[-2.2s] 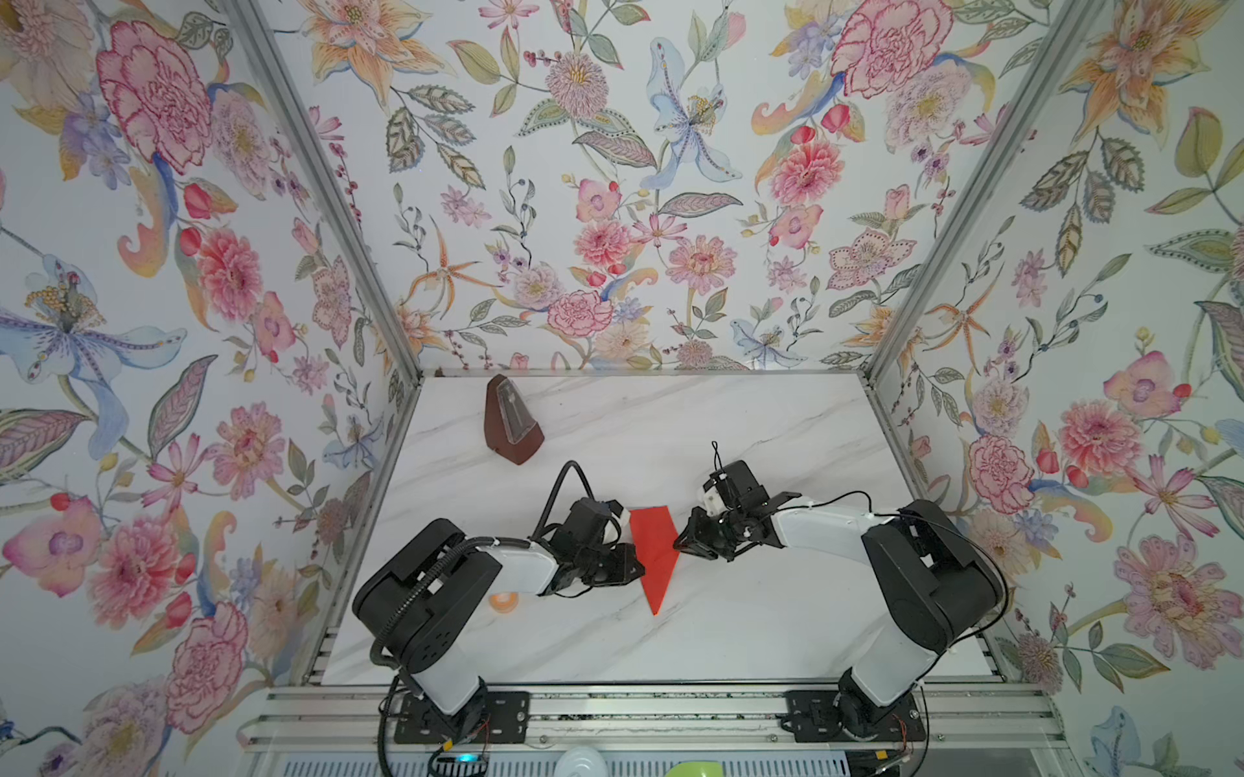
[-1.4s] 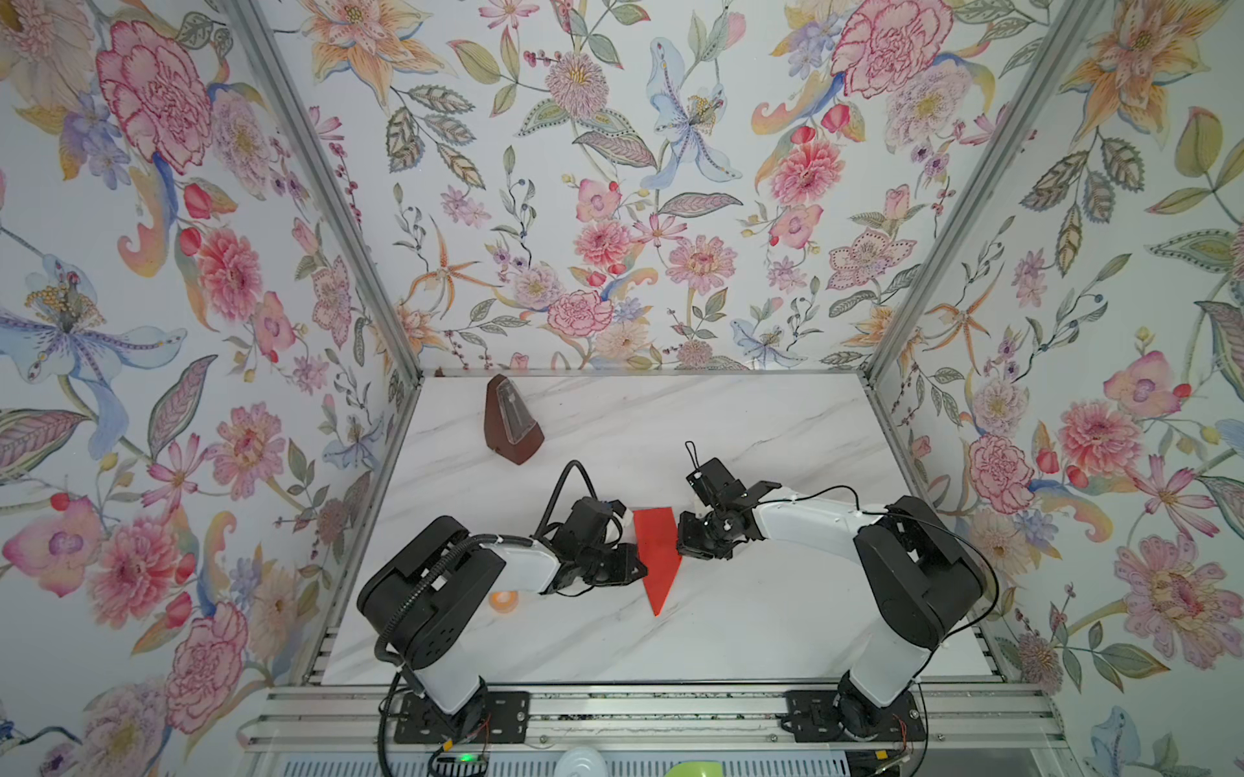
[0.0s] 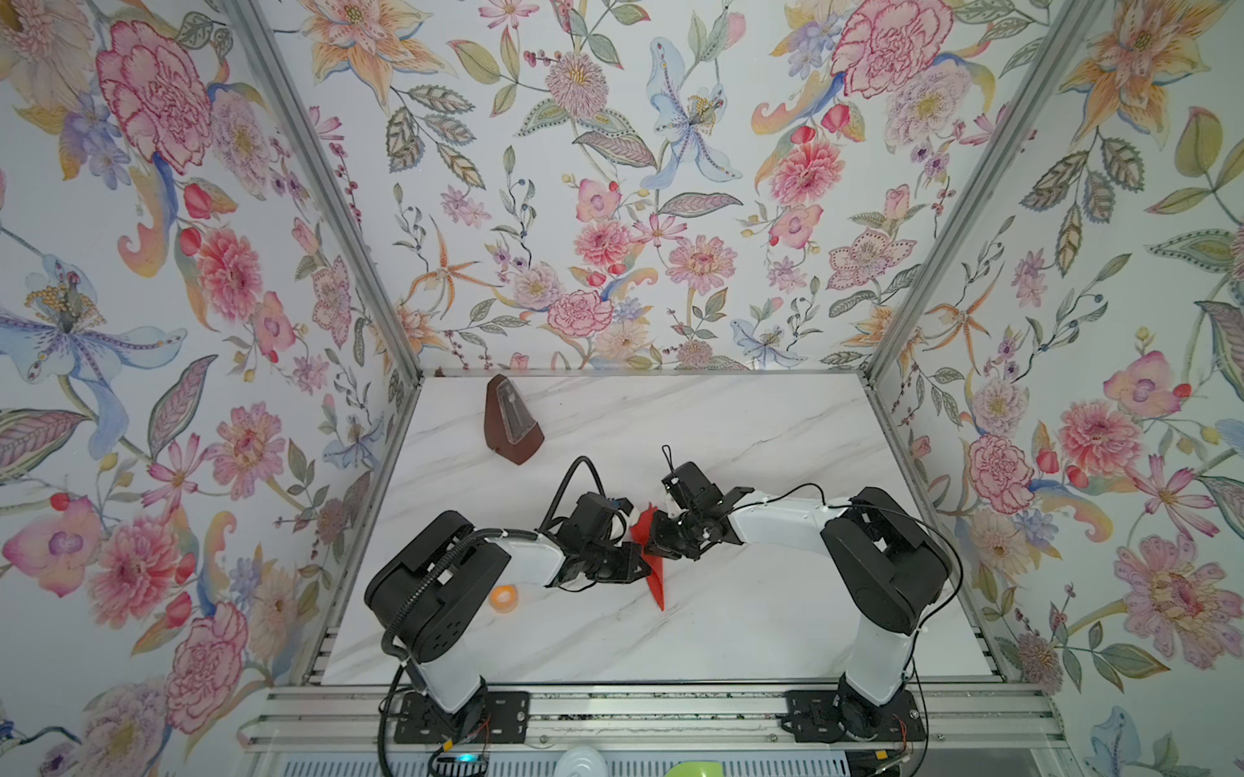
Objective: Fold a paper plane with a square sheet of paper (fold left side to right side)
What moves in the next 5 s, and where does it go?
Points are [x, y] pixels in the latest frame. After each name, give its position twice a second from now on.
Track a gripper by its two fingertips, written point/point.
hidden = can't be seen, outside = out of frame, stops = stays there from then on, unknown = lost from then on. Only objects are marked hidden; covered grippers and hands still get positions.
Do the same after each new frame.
robot's left gripper: [649, 571]/[649, 571] [628, 561]/[634, 561] [636, 565]/[648, 564] [640, 581]/[652, 580] [643, 580]/[651, 580] [643, 581]/[649, 581] [643, 582]/[645, 582] [643, 582]/[645, 582] [641, 583]/[643, 583] [617, 583]/[626, 583] [626, 580]/[634, 580]

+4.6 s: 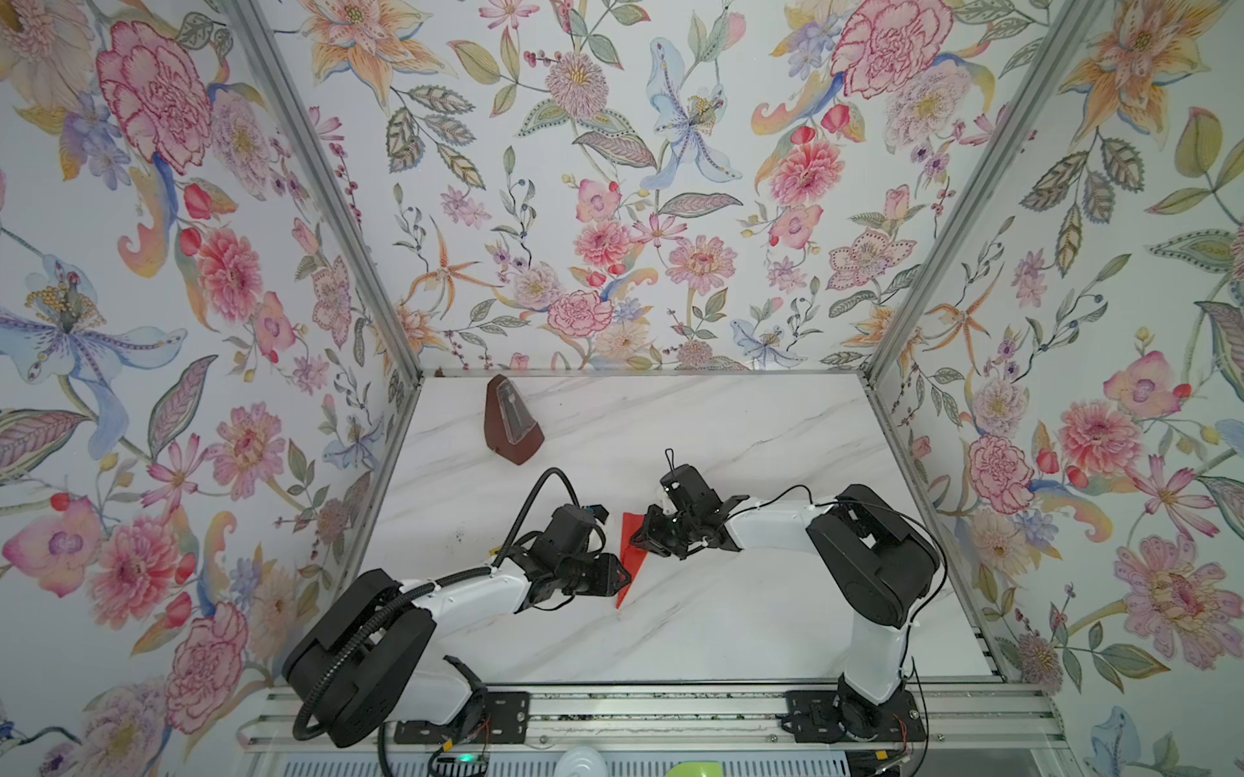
red folded paper plane: [634, 554] [634, 552] [641, 555] [654, 556] stops
robot's right gripper: [632, 541]/[636, 543] [632, 541]/[636, 543] [649, 539]/[652, 541] [651, 528]/[657, 530] [626, 577]/[626, 577] [633, 580]/[633, 580] [647, 570]/[647, 570] [670, 561]/[670, 561] [705, 547]/[705, 547] [690, 532]/[691, 532] [658, 571]/[659, 571]

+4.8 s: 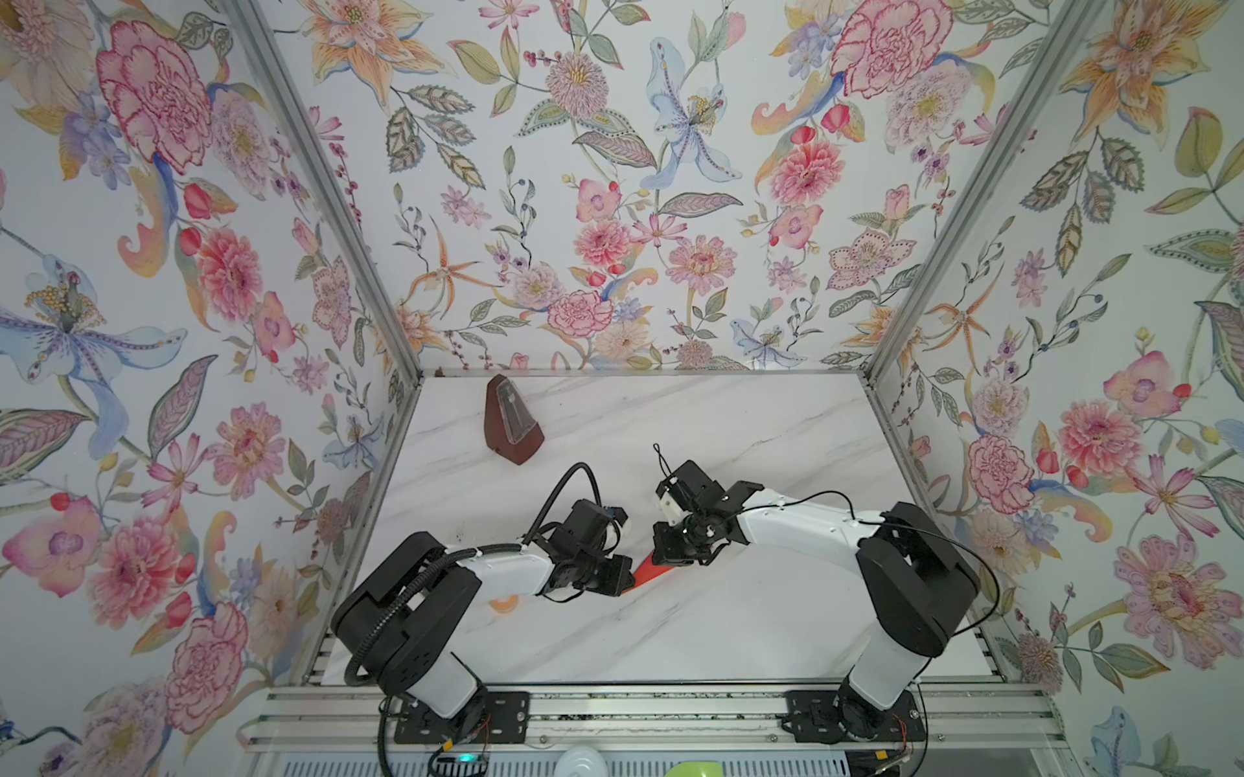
red folded paper plane: [659, 559] [658, 559] [657, 559] [666, 557] [671, 562] [666, 571] [671, 572] [676, 570] [679, 560] [682, 549] [677, 537]
robot's left gripper: [633, 585]/[633, 585] [632, 586]/[632, 586] [618, 603]/[618, 603] [592, 594]/[598, 595] [599, 573]/[609, 574] [617, 566]/[634, 570] [644, 583]/[658, 587] [652, 589]/[665, 593] [645, 553]/[659, 559] [626, 557]/[639, 562] [623, 556]/[637, 560]
robot's right gripper: [653, 561]/[654, 561] [665, 565]/[665, 565] [666, 564]/[666, 564] [668, 542]/[676, 544] [652, 534]/[668, 537] [670, 572]/[699, 580] [674, 556]/[699, 569] [678, 540]/[694, 550] [683, 524]/[683, 524] [668, 536]/[697, 539] [662, 525]/[690, 527]

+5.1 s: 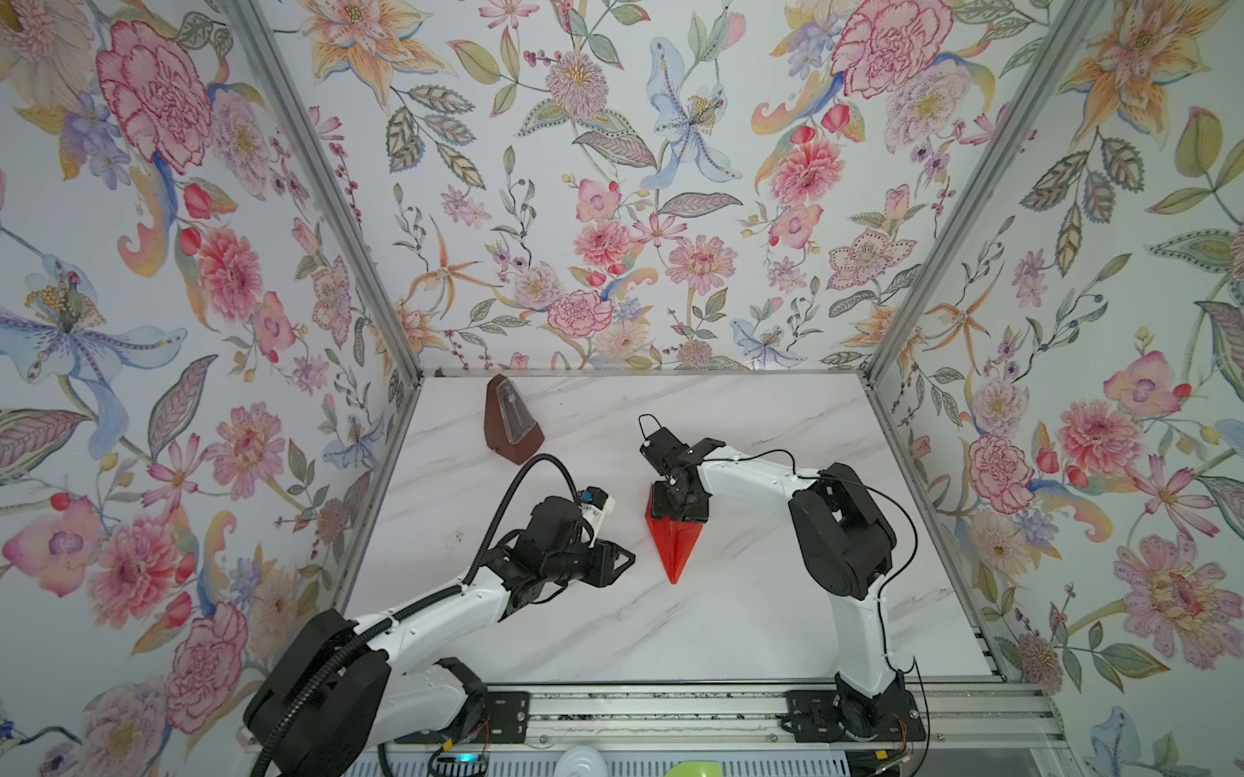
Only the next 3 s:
red folded paper plane: [674, 528] [678, 476] [680, 444] stops
robot's left gripper: [619, 555]/[633, 559] [581, 548]/[599, 551] [535, 538]/[572, 538] [469, 497]/[520, 492] [444, 492]/[493, 486] [453, 481]/[501, 476] [453, 479]/[501, 475]
robot's right gripper: [660, 513]/[688, 516] [658, 448]/[682, 451] [668, 423]/[697, 429] [725, 394]/[771, 404] [799, 478]/[848, 486] [820, 485]/[868, 498] [825, 470]/[873, 485]

